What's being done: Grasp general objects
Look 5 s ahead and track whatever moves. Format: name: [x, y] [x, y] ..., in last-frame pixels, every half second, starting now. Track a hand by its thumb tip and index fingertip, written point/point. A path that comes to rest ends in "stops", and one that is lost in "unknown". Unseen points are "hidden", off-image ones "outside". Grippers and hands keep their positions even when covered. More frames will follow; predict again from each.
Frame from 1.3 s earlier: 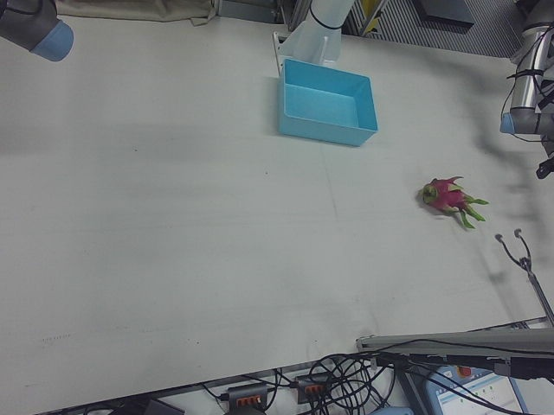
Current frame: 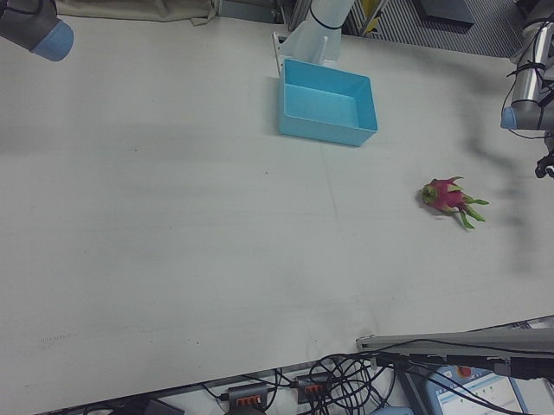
pink dragon fruit: [449, 198] [449, 198] [449, 198] [449, 198] [449, 198] [449, 198] [449, 198] [449, 198] [448, 194] [446, 187] [445, 179]
white five-fingered robot hand: outside outside [491, 166]/[521, 212] [468, 169]/[486, 209] [459, 171]/[476, 210] [451, 173]/[466, 211] [442, 175]/[456, 213] [438, 177]/[454, 217] [437, 176]/[452, 215] [440, 173]/[449, 206] [444, 170]/[446, 197]

